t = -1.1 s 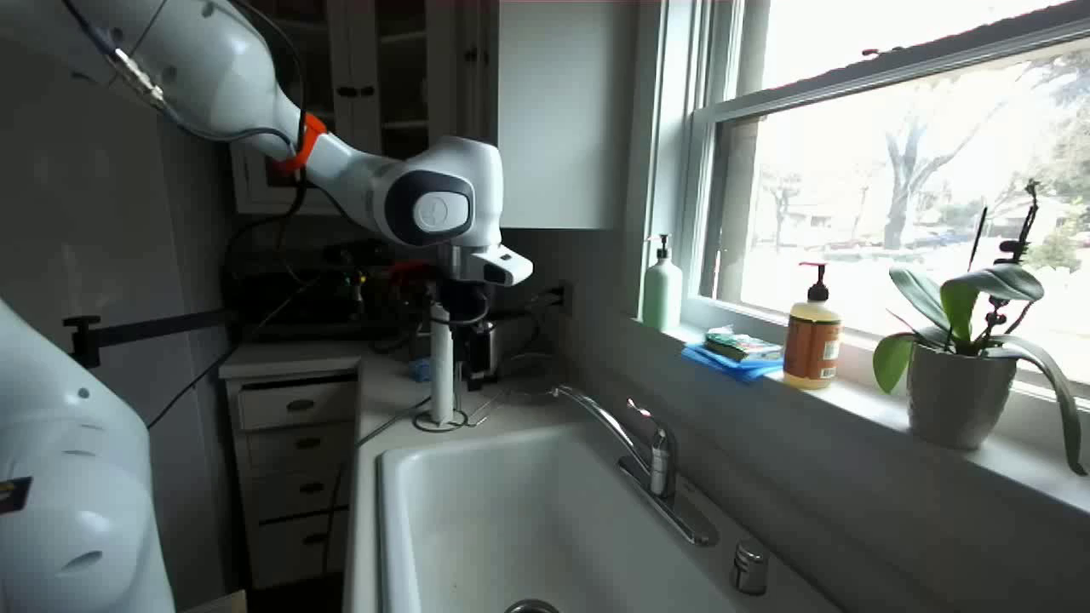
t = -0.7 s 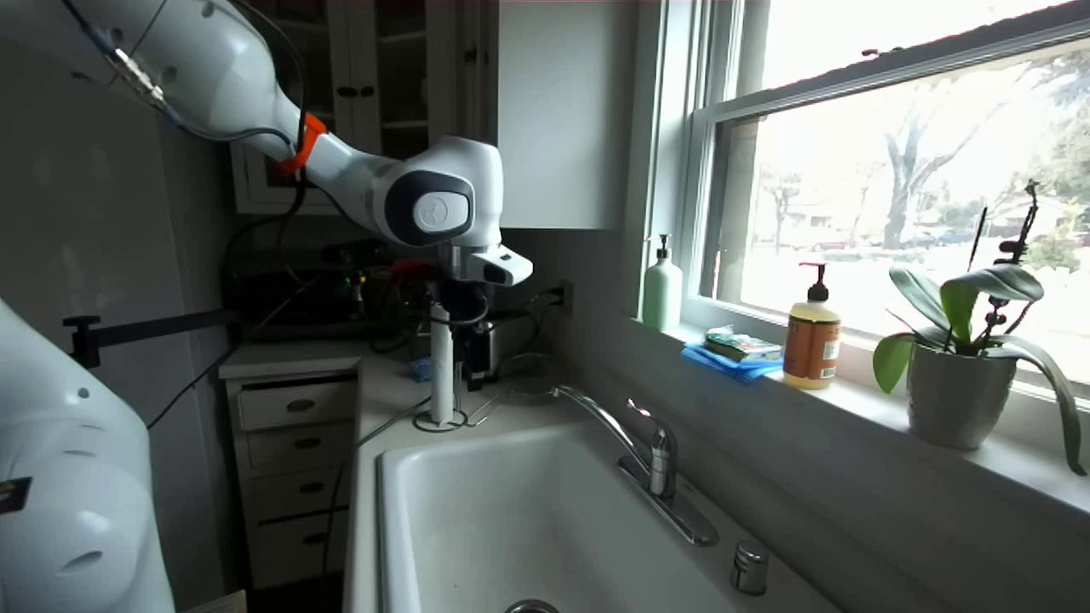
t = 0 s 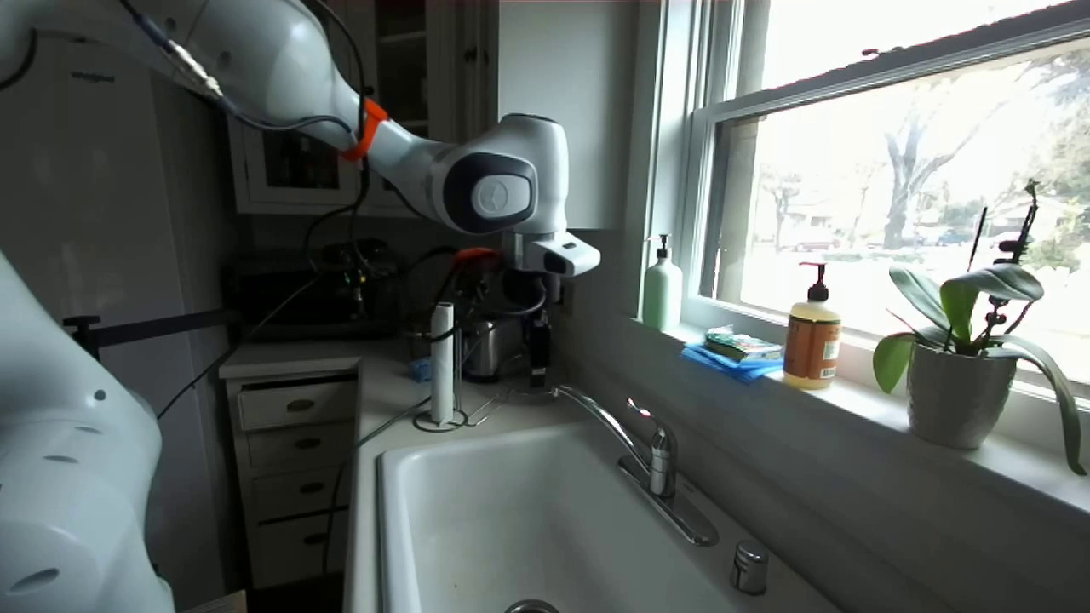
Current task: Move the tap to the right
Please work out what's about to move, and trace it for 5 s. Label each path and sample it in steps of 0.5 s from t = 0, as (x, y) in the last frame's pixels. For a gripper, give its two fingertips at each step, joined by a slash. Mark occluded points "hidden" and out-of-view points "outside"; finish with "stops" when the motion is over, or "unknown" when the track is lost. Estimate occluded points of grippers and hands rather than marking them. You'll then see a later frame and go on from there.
gripper: (537, 385)/(530, 356) (569, 388)/(564, 361) (575, 391)/(575, 366) (579, 403)/(584, 380) (563, 404)/(568, 384) (564, 401)/(567, 381) (569, 404)/(572, 382) (570, 411)/(572, 389) (566, 413)/(567, 393) (565, 420)/(559, 402) (565, 434)/(551, 415)

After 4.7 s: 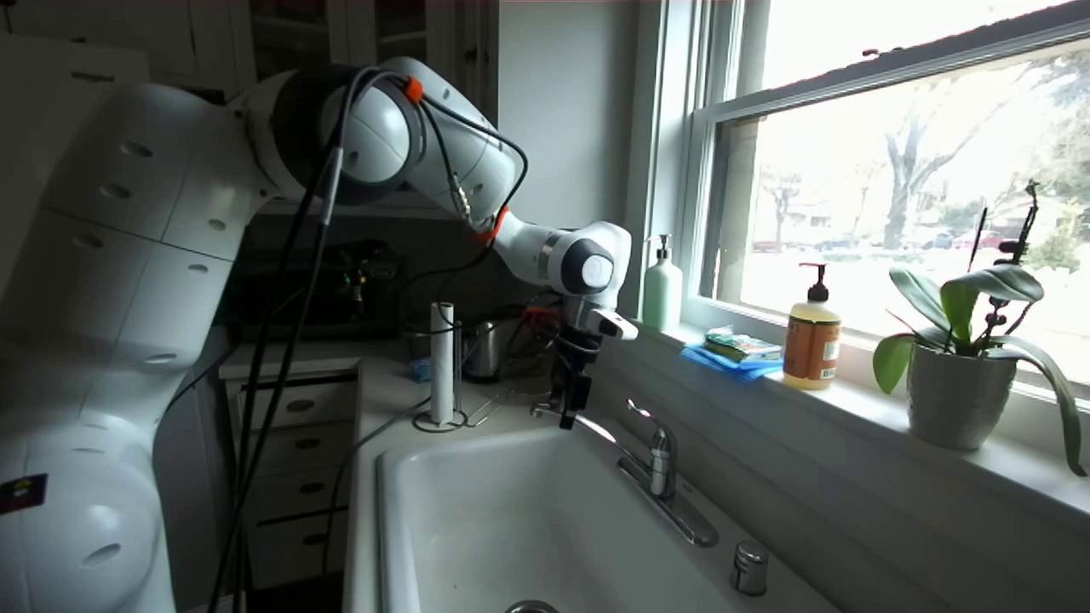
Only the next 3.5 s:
chrome tap spout: (594, 431) (595, 444) (598, 456) (611, 466) (618, 470) stops
gripper: (565, 426)/(555, 407) (568, 443)/(551, 424) (591, 463)/(561, 445) (623, 481)/(582, 461) (663, 498)/(611, 477) (672, 482)/(614, 462) (626, 407)/(573, 390) (619, 351)/(565, 340)

